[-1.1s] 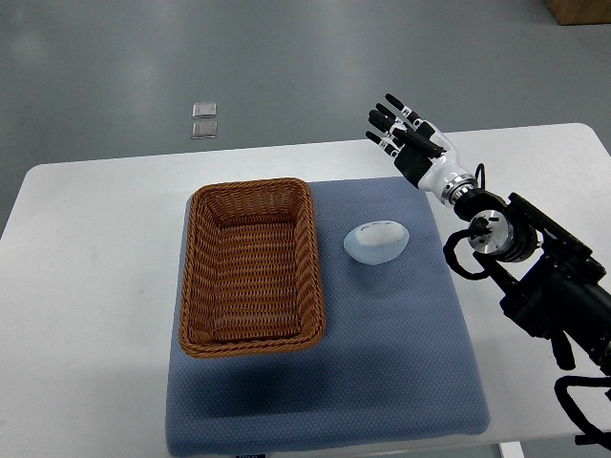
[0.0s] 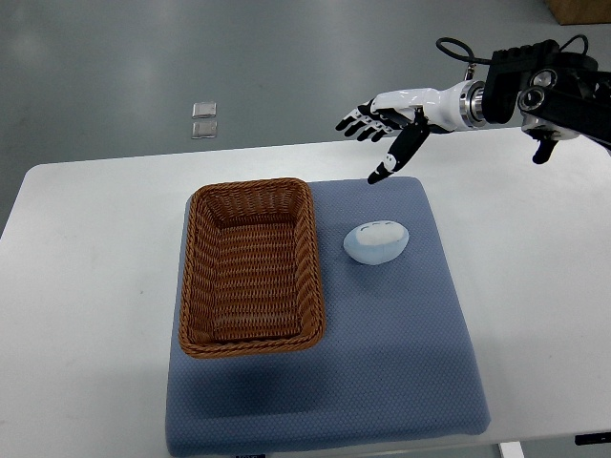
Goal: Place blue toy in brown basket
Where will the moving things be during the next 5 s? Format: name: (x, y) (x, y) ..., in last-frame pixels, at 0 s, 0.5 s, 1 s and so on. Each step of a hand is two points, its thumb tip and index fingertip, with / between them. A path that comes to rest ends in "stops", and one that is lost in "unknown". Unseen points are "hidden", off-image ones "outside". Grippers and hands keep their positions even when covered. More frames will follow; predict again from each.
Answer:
light blue oval plush toy: (376, 242) (376, 242) (376, 242) (376, 243) (377, 235) (383, 193) (319, 177) (270, 196) (251, 229) (255, 253) (259, 267)
five-fingered robot hand: (370, 180)/(338, 128) (377, 216)/(338, 172) (383, 247)/(341, 210) (384, 259)/(348, 223) (380, 252)/(352, 221) (380, 203)/(360, 172) (316, 189)/(292, 153) (266, 208)/(244, 171) (246, 242)/(230, 206) (249, 267)/(235, 232) (256, 284)/(236, 246)

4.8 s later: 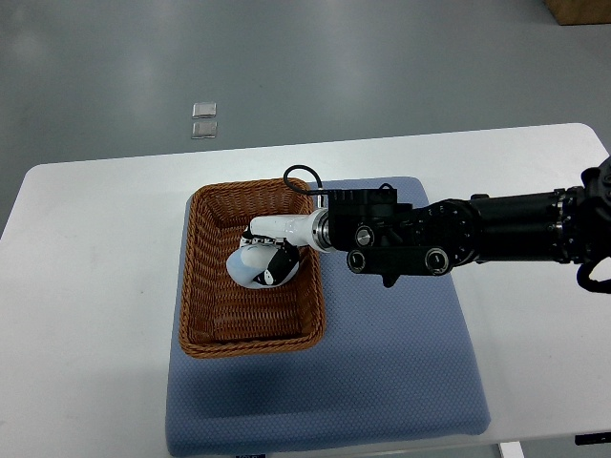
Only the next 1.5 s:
five-fingered robot hand: (257, 281)/(243, 245) (256, 289)/(226, 248) (212, 257)/(176, 208) (288, 122)/(286, 68)

